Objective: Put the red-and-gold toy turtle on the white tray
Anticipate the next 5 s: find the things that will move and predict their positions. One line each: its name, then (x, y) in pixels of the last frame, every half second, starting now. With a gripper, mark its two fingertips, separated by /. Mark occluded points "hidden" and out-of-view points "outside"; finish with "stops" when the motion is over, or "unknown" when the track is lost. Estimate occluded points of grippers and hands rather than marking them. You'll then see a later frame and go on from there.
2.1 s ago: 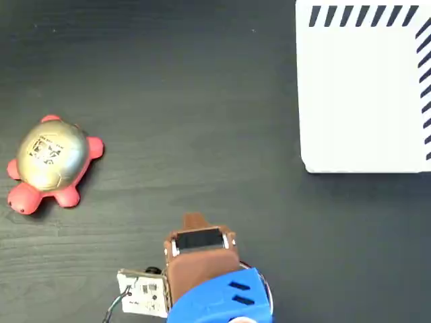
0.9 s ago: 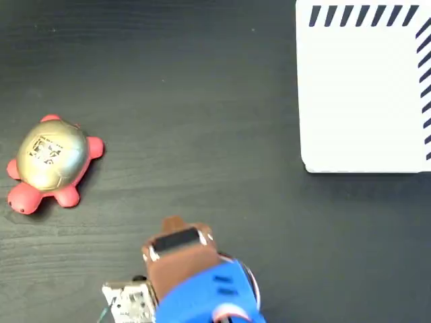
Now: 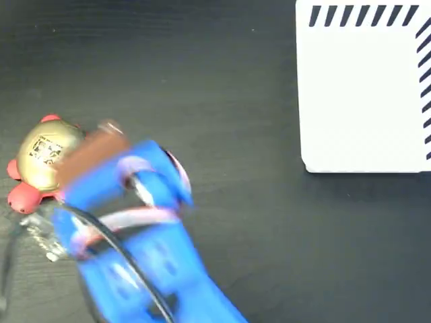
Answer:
robot gripper: (116, 176)/(108, 180) (80, 151)/(72, 152) (61, 138)/(48, 133) (55, 136)/(29, 118) (50, 145)/(13, 117) (51, 150)/(11, 116) (56, 155)/(14, 120) (62, 159)/(19, 124) (68, 161)/(24, 126) (74, 163)/(29, 128) (77, 167)/(31, 131)

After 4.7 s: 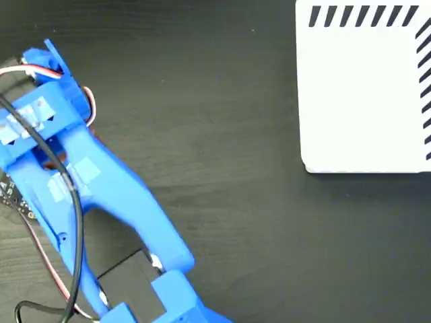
red-and-gold toy turtle: (51, 162) (51, 162) (51, 162) (51, 162) (56, 165) (55, 153) (58, 134) (104, 87) (272, 21) (374, 51) (378, 61)
robot gripper: (77, 164)/(31, 129) (78, 169)/(30, 134) (78, 171)/(30, 136) (78, 172)/(32, 138) (78, 173)/(37, 143) (77, 161)/(36, 131) (80, 142)/(38, 111) (124, 101)/(86, 66) (286, 47)/(269, 4) (381, 83)/(379, 25) (383, 92)/(383, 34)

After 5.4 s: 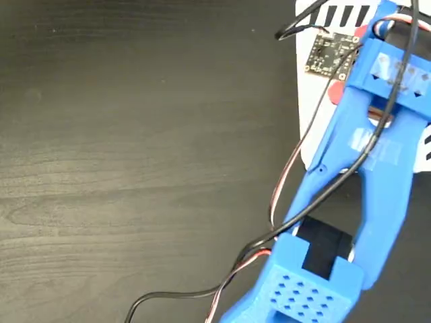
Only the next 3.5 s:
red-and-gold toy turtle: (381, 69) (376, 68) (374, 106) stops
robot gripper: (385, 100)/(387, 42) (379, 108)/(384, 37) (378, 117)/(385, 40) (280, 102)/(279, 62) (182, 86)/(172, 83) (178, 126)/(168, 127) (188, 175)/(179, 175) (197, 213)/(189, 214)

